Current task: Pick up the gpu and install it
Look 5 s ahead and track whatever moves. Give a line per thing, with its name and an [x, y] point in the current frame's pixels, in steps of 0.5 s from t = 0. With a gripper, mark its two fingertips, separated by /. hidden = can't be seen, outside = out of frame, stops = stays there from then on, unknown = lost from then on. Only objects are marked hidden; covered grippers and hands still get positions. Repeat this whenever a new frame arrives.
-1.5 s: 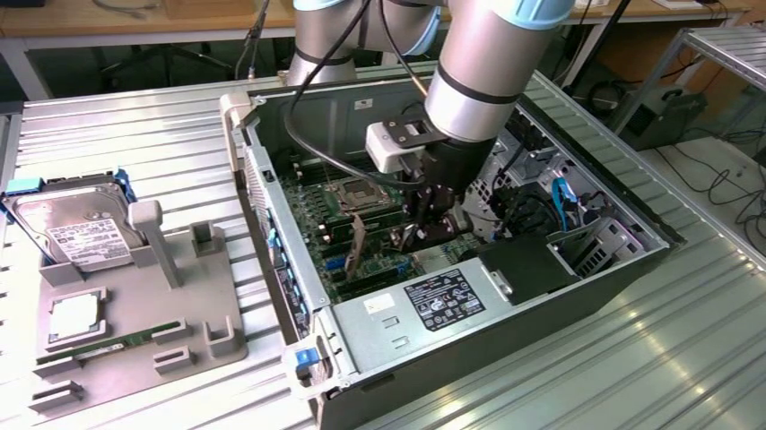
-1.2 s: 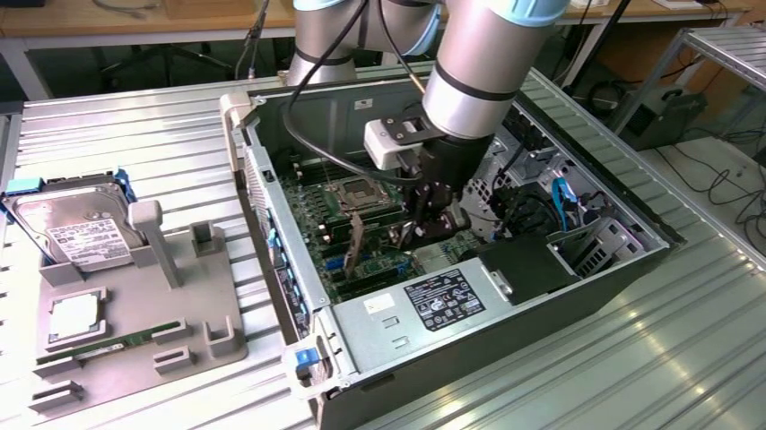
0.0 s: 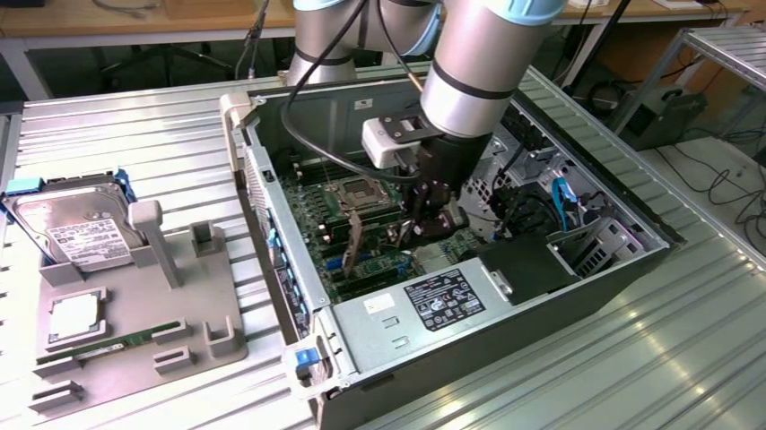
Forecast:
graphics card with metal bracket: [406, 234] [401, 232] [396, 229] [388, 229] [380, 229] [373, 231] [370, 235] [366, 236] [362, 237] stops
gripper: [406, 225]/[412, 235] [402, 224]/[407, 234] [396, 218]/[401, 228] [388, 215]/[393, 224] [379, 218]/[384, 227] [375, 221]/[380, 230] [370, 223]/[376, 233] [365, 225]/[370, 235] [361, 228]/[366, 238] [357, 230]/[362, 240] [355, 231]/[360, 241]

